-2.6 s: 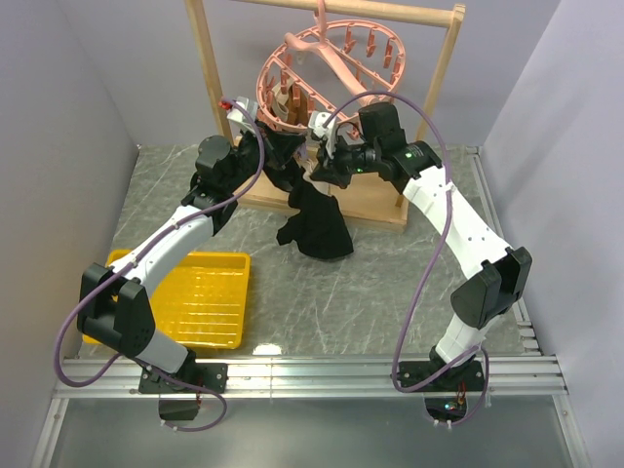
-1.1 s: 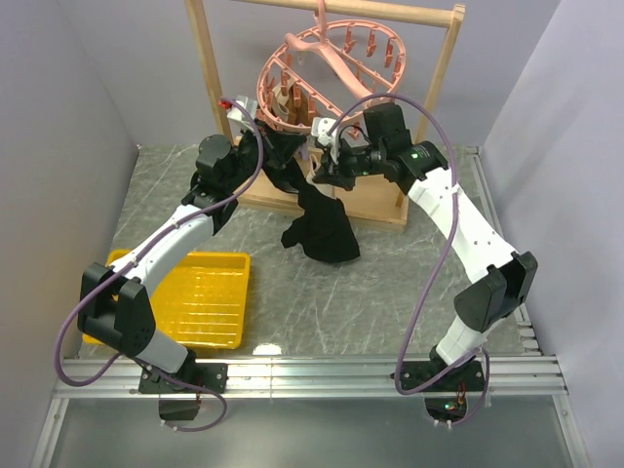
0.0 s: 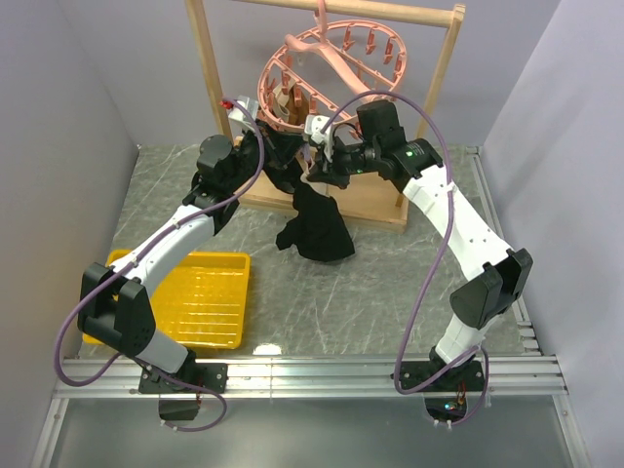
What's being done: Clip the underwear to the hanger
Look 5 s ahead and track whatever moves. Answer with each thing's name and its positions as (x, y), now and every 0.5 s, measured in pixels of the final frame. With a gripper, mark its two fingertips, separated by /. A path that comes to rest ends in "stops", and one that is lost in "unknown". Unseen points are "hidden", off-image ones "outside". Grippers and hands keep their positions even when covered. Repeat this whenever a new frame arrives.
black underwear with beige waistband: (313, 209) (311, 207) (309, 205) (309, 203) (308, 200) (310, 202) (310, 207) (304, 201) (298, 197) stops
robot's left gripper: (306, 138)/(307, 138) (306, 138)/(307, 138) (306, 138)/(306, 138) (305, 138)/(305, 138) (303, 138)/(306, 139) (297, 139)/(314, 146) (280, 141)/(304, 148) (257, 144)/(281, 146) (248, 147)/(271, 147) (257, 168)/(276, 190) (301, 197)/(312, 224)
robot's right gripper: (307, 178)/(307, 178) (307, 178)/(307, 178) (306, 172)/(306, 172) (304, 165)/(304, 165) (304, 165)/(304, 165) (304, 166)/(304, 166) (303, 172)/(303, 172) (302, 193)/(310, 177) (342, 188)/(355, 174) (374, 179)/(390, 172) (373, 142)/(386, 135)

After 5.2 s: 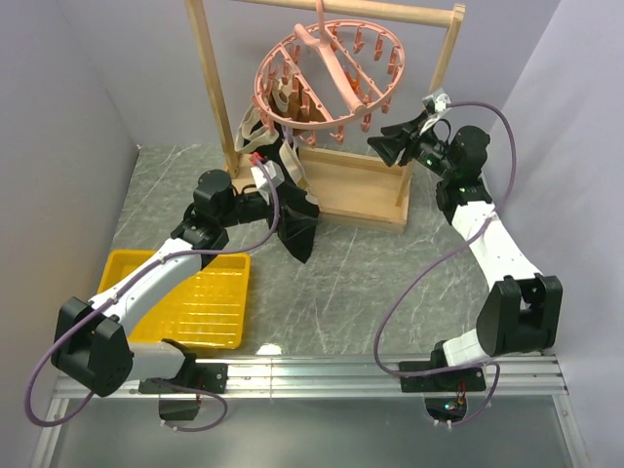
black underwear with beige waistband: (295, 196) (295, 196) (294, 197) (286, 196) stops
robot's left gripper: (307, 195)/(317, 220) (308, 182)/(320, 205) (293, 158)/(309, 168) (302, 144)/(316, 150) (307, 140)/(316, 142) (308, 135)/(313, 136) (308, 130)/(309, 130) (310, 132)/(310, 133) (312, 134)/(312, 134) (312, 134)/(312, 134) (303, 142)/(314, 145)
robot's right gripper: (369, 138)/(381, 129) (356, 136)/(366, 123) (350, 135)/(354, 129) (341, 139)/(345, 132) (340, 142)/(344, 136) (340, 148)/(344, 141) (327, 177)/(330, 169) (320, 153)/(326, 142) (317, 147)/(325, 135) (313, 145)/(318, 137) (312, 141)/(313, 139)

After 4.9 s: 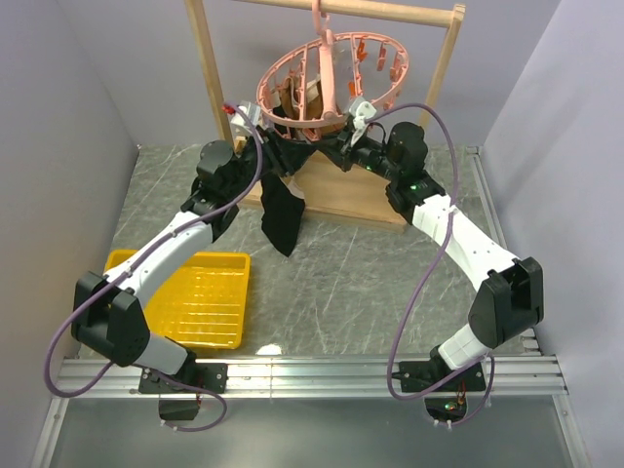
robot's left gripper: (305, 143)/(314, 145) (299, 138)/(312, 139) (302, 134)/(313, 133) (305, 129)/(310, 129) (305, 127)/(306, 127) stops
robot's right gripper: (314, 140)/(315, 139) (308, 142)/(310, 139) (305, 142)/(308, 139) (305, 143)/(308, 140) (310, 180)/(320, 166) (313, 218)/(319, 212) (308, 187)/(314, 190) (302, 178)/(310, 188) (298, 183)/(303, 193) (297, 185)/(300, 195) (294, 186)/(294, 189)

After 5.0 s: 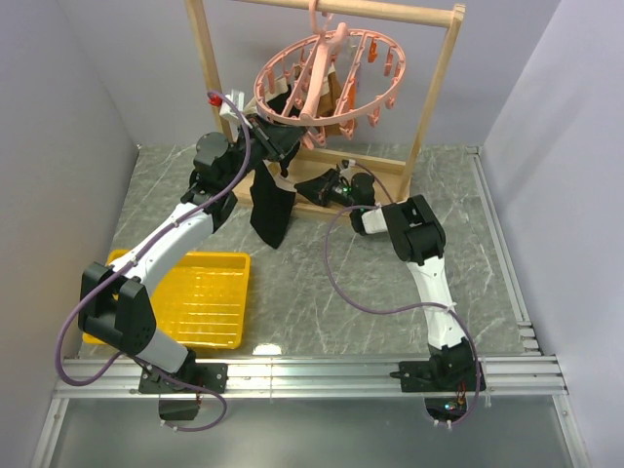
black underwear with beige waistband: (273, 190) (282, 185) (290, 188) (298, 190) stops
robot's right gripper: (294, 187)/(294, 188) (305, 185)/(305, 185) (320, 192)/(320, 192) (322, 183)/(322, 183) (313, 167)/(313, 167) (309, 161)/(309, 161) (308, 160)/(308, 160) (309, 158)/(309, 158) (310, 154)/(310, 154) stops

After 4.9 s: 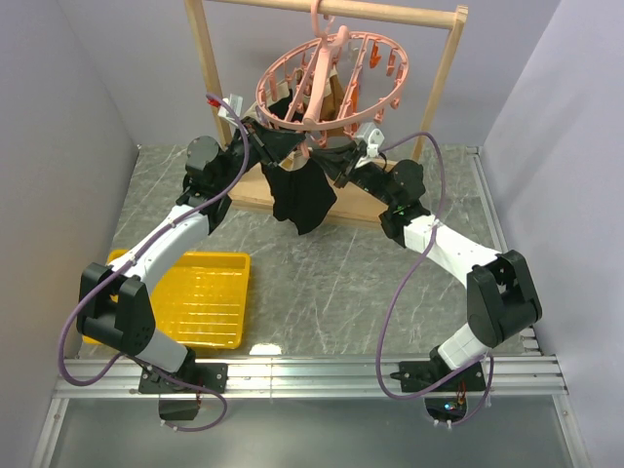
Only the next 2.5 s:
black underwear with beige waistband: (298, 187) (299, 188) (298, 186) (304, 183) (309, 180) (317, 176)
robot's left gripper: (303, 136)/(304, 136) (301, 136)/(306, 138) (293, 147)/(307, 150) (261, 151)/(283, 159) (237, 176)/(265, 178) (222, 198)/(254, 201)
robot's right gripper: (309, 151)/(309, 151) (309, 151)/(309, 151) (313, 145)/(313, 145) (333, 143)/(333, 143) (351, 169)/(366, 155) (388, 203)/(416, 188)

